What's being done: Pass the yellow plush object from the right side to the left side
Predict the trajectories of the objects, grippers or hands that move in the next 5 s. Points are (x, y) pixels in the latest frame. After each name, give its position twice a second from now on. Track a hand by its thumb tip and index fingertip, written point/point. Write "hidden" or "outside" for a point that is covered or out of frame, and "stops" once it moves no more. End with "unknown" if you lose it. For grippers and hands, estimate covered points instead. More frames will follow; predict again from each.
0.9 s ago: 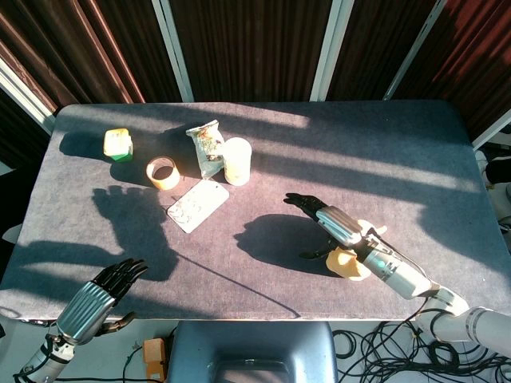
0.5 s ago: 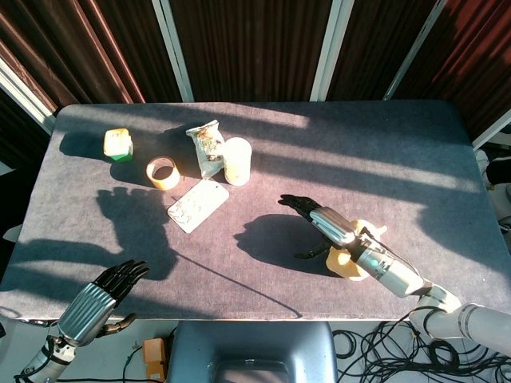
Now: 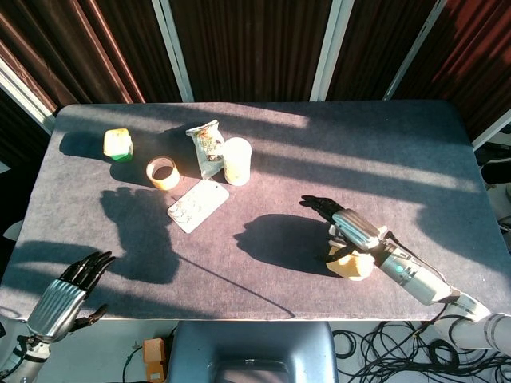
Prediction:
yellow plush toy with striped scarf: (353, 251) (353, 251) (350, 253) (340, 252) (299, 247) (242, 249) (224, 255) (228, 245) stops
left robot hand: (107, 305)/(116, 257) (51, 299)/(36, 248) (46, 300)/(30, 250) (47, 301)/(32, 250) (47, 301)/(31, 251) (45, 301)/(28, 251) (43, 301)/(26, 251) (60, 299)/(49, 249) (103, 290)/(105, 240) (158, 282)/(172, 234) (203, 278)/(223, 231)
right robot hand: (320, 259)/(299, 203) (355, 272)/(343, 217) (354, 273)/(343, 223) (341, 265)/(334, 227) (299, 258)/(293, 224) (243, 260)/(233, 224) (231, 269)/(216, 224) (283, 265)/(268, 212) (386, 283)/(381, 228) (414, 289)/(416, 232) (418, 295)/(417, 238)

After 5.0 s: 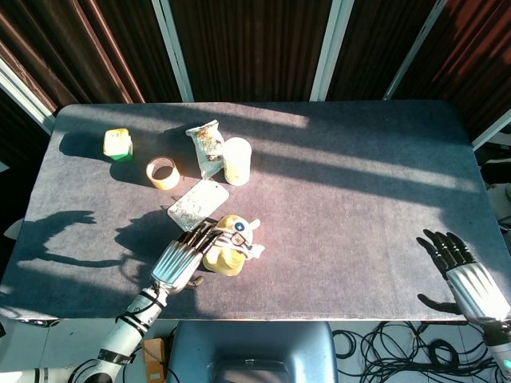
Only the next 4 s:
yellow plush toy with striped scarf: (228, 245) (229, 246) (232, 247) (218, 242) (179, 239) (126, 241) (125, 247) (114, 251) (114, 251)
left robot hand: (203, 278)/(223, 231) (215, 275)/(235, 230) (225, 276)/(239, 232) (213, 270)/(222, 232) (176, 265)/(181, 231) (124, 266)/(124, 231) (117, 271)/(117, 223) (67, 290)/(56, 240) (54, 309)/(42, 260)
right robot hand: (418, 295)/(417, 238) (416, 300)/(412, 243) (415, 300)/(412, 243) (415, 301)/(412, 243) (413, 301)/(409, 244) (409, 303)/(401, 247) (409, 305)/(401, 248) (410, 303)/(404, 247) (414, 306)/(410, 250)

